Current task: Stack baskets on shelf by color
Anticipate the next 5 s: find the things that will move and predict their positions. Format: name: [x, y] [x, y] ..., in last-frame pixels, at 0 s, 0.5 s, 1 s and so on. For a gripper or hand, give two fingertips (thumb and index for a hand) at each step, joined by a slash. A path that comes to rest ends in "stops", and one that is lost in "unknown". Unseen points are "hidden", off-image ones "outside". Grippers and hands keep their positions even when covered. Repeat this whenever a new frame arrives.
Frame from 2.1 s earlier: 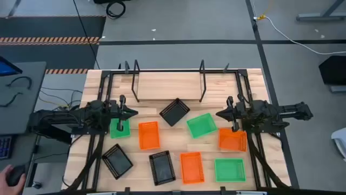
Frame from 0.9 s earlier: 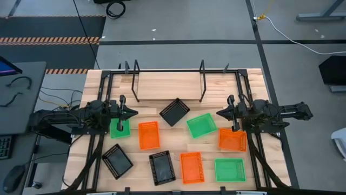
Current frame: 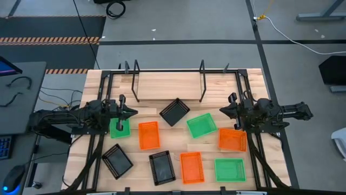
green plastic basket: [202, 125] [202, 125] [202, 125] [202, 125] [202, 125] [202, 125] [202, 125] [202, 126] [200, 126] [182, 96] [180, 78]
robot's left gripper: [138, 111]/[138, 113] [136, 108]/[135, 109] [136, 96]/[137, 99] [141, 91]/[144, 99] [144, 93]/[147, 100] stops
robot's right gripper: [219, 109]/[219, 109] [219, 108]/[219, 107] [220, 103]/[220, 99] [211, 102]/[213, 94] [202, 114]/[202, 105] [200, 121]/[199, 113] [200, 122]/[199, 115] [199, 121]/[198, 117] [199, 117]/[199, 117] [187, 91]/[187, 91] [187, 74]/[187, 74]

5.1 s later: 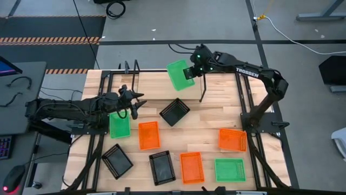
green plastic basket: [181, 75] [184, 80] [185, 83] [186, 87] [186, 89] [184, 89] [183, 89] [181, 89] [180, 90] [180, 88] [182, 86]
robot's left gripper: [144, 95]/[147, 101] [144, 94]/[147, 100] [150, 93]/[152, 100] [169, 91]/[168, 98] [179, 91]/[177, 98] [175, 96]/[175, 97] [174, 95]/[173, 95] [172, 97]/[172, 97] [168, 92]/[167, 93] [176, 91]/[176, 92] [177, 86]/[177, 86]
robot's right gripper: [187, 75]/[187, 75] [190, 81]/[191, 80] [187, 82]/[187, 82] [189, 84]/[190, 84] [190, 87]/[190, 87] [189, 88]/[189, 88] [189, 91]/[190, 89] [188, 90]/[191, 84] [193, 87]/[196, 79] [205, 91]/[207, 82] [208, 97]/[209, 87]

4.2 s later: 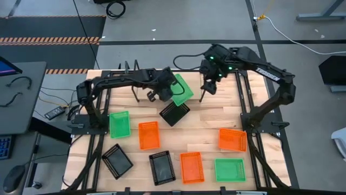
green plastic basket: [179, 90] [181, 87] [183, 85] [184, 85] [185, 87] [185, 89] [186, 88] [187, 86] stops
hand on the right: outside outside [153, 183]/[159, 177] [154, 185]/[160, 178] [155, 187]/[161, 181] [156, 190]/[162, 183] outside outside outside outside outside
robot's left gripper: [170, 92]/[170, 92] [176, 91]/[175, 92] [176, 84]/[175, 84] [176, 87]/[176, 88] [178, 91]/[177, 92] [178, 92]/[177, 92] [178, 90]/[177, 91] [175, 79]/[172, 84] [172, 71]/[171, 78] [179, 64]/[179, 68] [182, 62]/[182, 63]
robot's right gripper: [201, 90]/[203, 81] [207, 92]/[209, 83] [205, 103]/[206, 94] [199, 111]/[198, 100] [193, 108]/[191, 100] [190, 106]/[189, 100] [189, 102]/[189, 102] [190, 101]/[190, 101] [187, 99]/[187, 99] stops

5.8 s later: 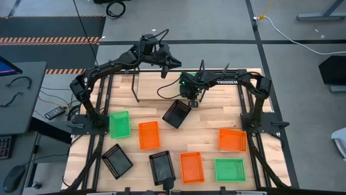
black plastic basket: [177, 114] [177, 114] [177, 114] [177, 114] [177, 114] [177, 114] [177, 114] [177, 114] [176, 115] [167, 101] [159, 78]
robot's left gripper: [181, 64]/[181, 66] [181, 65]/[181, 67] [179, 68]/[179, 70] [174, 88]/[174, 91] [170, 115]/[169, 117] [172, 121]/[170, 124] [172, 124]/[167, 129] [172, 124]/[170, 126] [171, 125]/[171, 125] [163, 114]/[163, 115] [158, 91]/[158, 91]
robot's right gripper: [188, 98]/[188, 96] [188, 100]/[188, 94] [189, 98]/[190, 89] [198, 103]/[200, 94] [203, 119]/[205, 110] [207, 128]/[208, 118] [207, 128]/[208, 118] [206, 128]/[208, 118] [206, 126]/[208, 117] [198, 118]/[201, 108] [193, 112]/[197, 103]

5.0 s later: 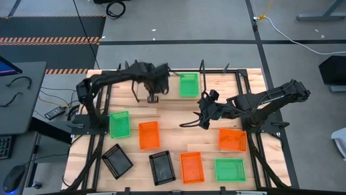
black plastic basket: [159, 78] [163, 79] [168, 81] [169, 83] stops
robot's left gripper: [158, 91]/[158, 91] [165, 90]/[165, 90] [168, 92]/[168, 93] [169, 96]/[169, 97] [169, 98]/[169, 100] [170, 92]/[170, 95] [168, 94]/[168, 97] [167, 97]/[167, 99] [168, 90]/[168, 95] [158, 111]/[158, 116] [152, 126]/[152, 131]

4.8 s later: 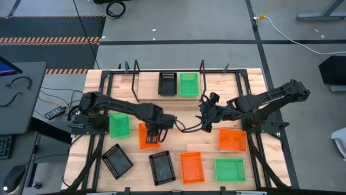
orange plastic basket: [149, 135] [149, 135] [149, 135] [148, 128] [147, 120] [146, 112] [147, 104] [147, 95] [147, 87] stops
robot's left gripper: [155, 126]/[155, 131] [150, 121]/[150, 125] [148, 122]/[149, 126] [150, 121]/[150, 121] [150, 113]/[150, 114] [147, 100]/[147, 100] [147, 92]/[147, 92] [148, 81]/[148, 82] [149, 72]/[149, 72] [149, 71]/[149, 74] [150, 73]/[150, 78]

